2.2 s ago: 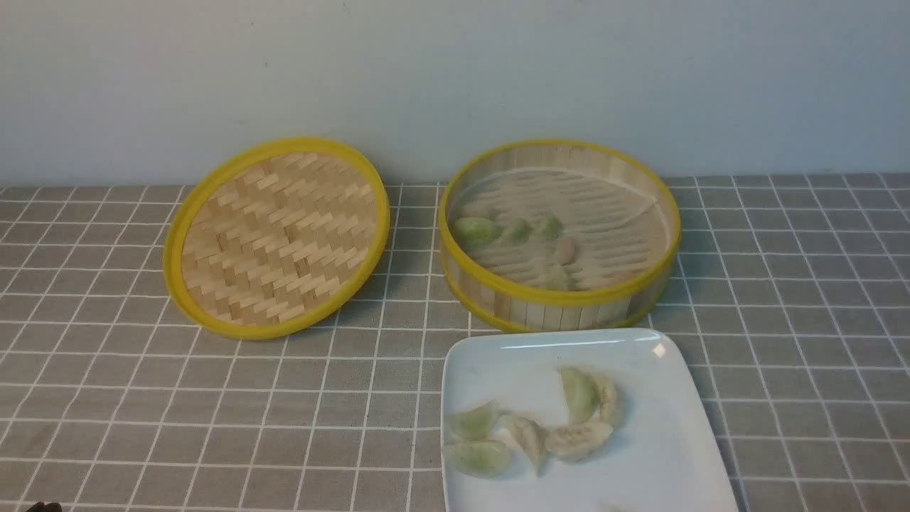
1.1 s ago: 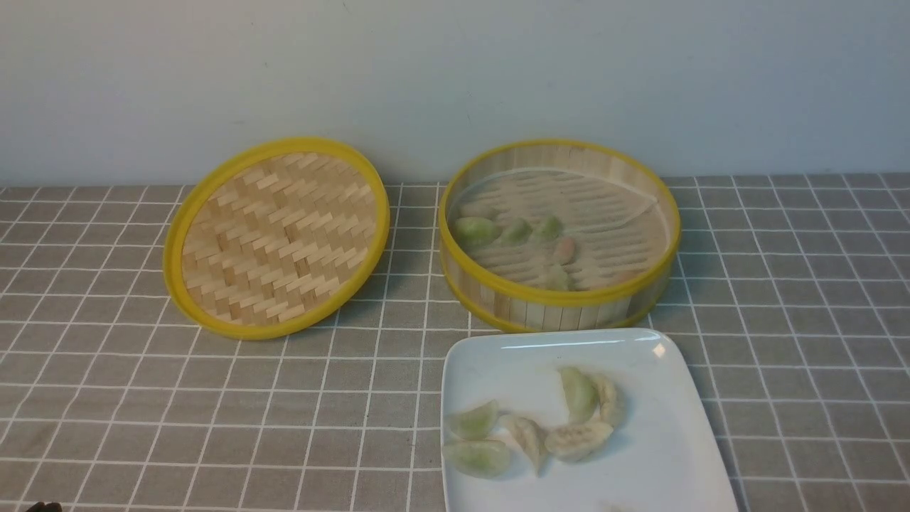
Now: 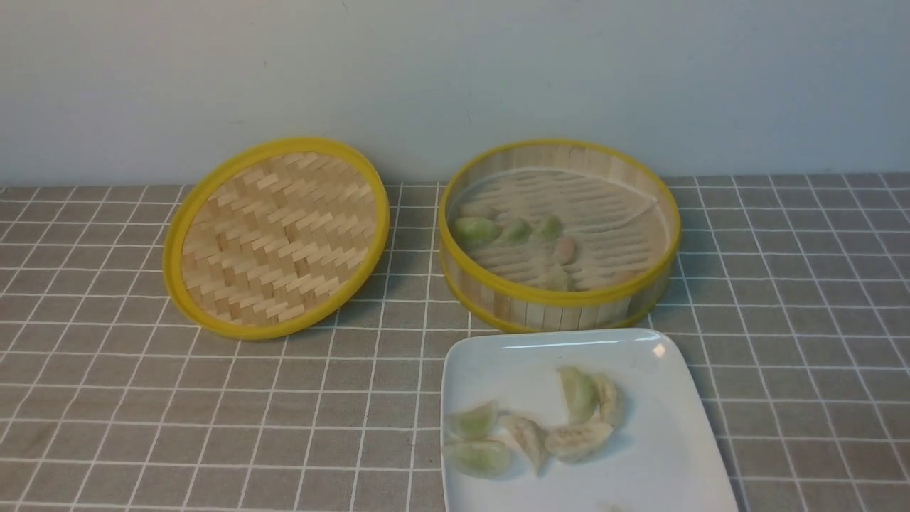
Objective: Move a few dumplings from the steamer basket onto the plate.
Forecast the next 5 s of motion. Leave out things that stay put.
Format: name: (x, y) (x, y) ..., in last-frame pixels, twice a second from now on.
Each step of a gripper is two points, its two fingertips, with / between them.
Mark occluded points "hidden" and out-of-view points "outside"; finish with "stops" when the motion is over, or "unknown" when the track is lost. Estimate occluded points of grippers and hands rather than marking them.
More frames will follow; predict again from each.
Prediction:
green dumpling: (476, 230) (476, 230) (476, 230) (476, 230) hidden hidden hidden (513, 280) (553, 410) (565, 477) (559, 501)
robot's left gripper: outside (150, 271)/(150, 271) (351, 218)/(351, 218) (475, 183)/(475, 183) (472, 204)/(492, 219) (475, 219)/(489, 230) (492, 199)/(499, 206) (527, 206)/(536, 211) (583, 370)/(593, 377) (579, 457)/(589, 466) (558, 443)/(599, 481)

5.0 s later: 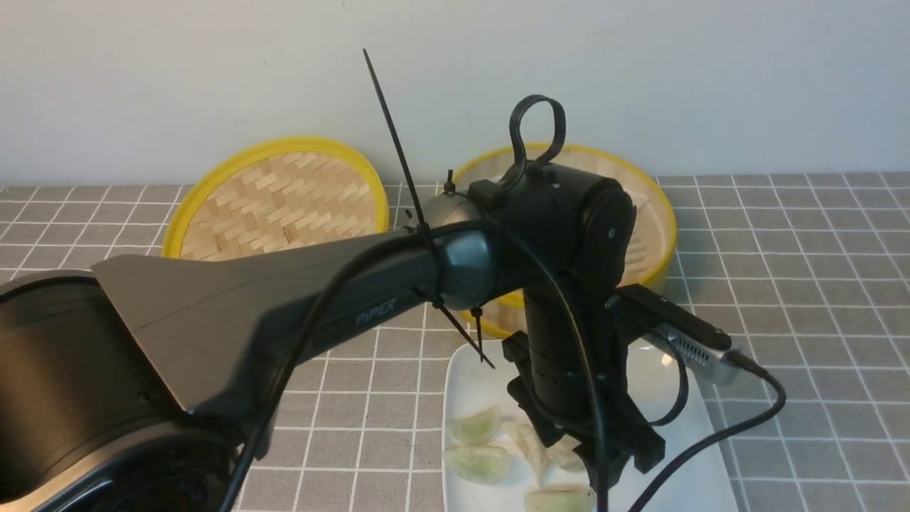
pink dumpling: hidden hidden (563, 256) (571, 227) (579, 198) (629, 278) (686, 405) (662, 431) (653, 441) stops
robot's left gripper: (558, 443)/(599, 481) (500, 325)/(500, 325) (279, 440)/(279, 440) (160, 450)/(160, 450) (90, 454)/(90, 454) (77, 437)/(77, 437) (77, 437)/(77, 437) (81, 447)/(81, 447) outside (151, 473)/(151, 473) (169, 455)/(169, 455)
robot's right gripper: outside (813, 204)/(814, 205) (626, 177)/(632, 177) (555, 237)/(587, 229) (564, 246)/(581, 243) (606, 115)/(629, 111) (680, 406)/(702, 401) (633, 423)/(683, 415) (701, 265)/(709, 263) outside outside

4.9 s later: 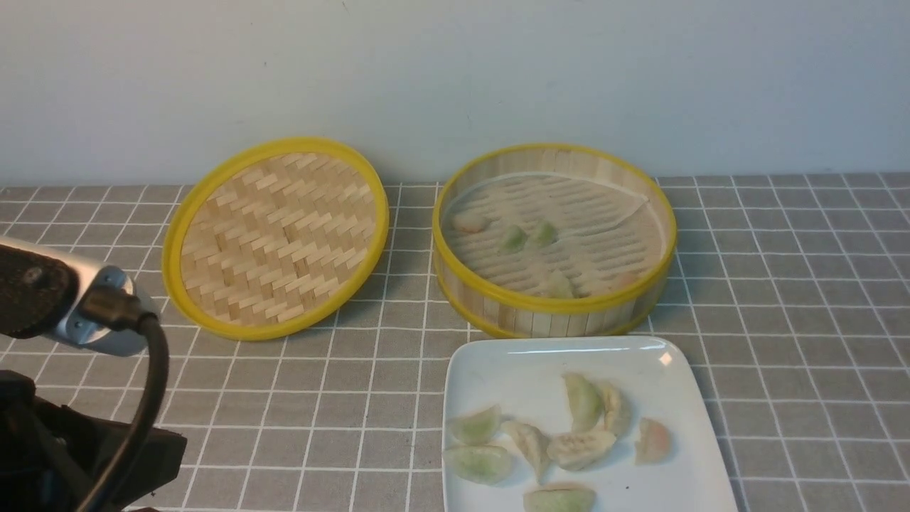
robot's left gripper: (168, 454)/(168, 454) (170, 456)/(170, 456) (170, 456)/(170, 456) (196, 360)/(196, 360) (25, 399)/(25, 399) outside outside stops

